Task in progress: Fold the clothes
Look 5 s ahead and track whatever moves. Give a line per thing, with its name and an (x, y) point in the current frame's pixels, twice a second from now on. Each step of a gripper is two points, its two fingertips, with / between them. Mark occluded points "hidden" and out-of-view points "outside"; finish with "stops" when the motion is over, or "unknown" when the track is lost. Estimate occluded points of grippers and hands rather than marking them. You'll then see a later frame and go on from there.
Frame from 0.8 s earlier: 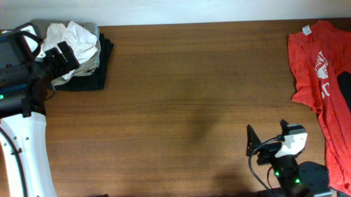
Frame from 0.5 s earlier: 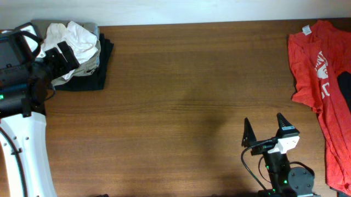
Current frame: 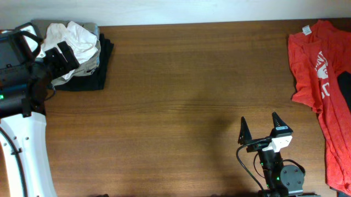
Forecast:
robot's left gripper: (39, 64)/(70, 50) (39, 64)/(70, 50) (39, 64)/(70, 50) (39, 64)/(70, 50) (12, 77)/(56, 64) (17, 120)/(60, 104) (66, 131)/(98, 123) (78, 129)/(107, 123) stops

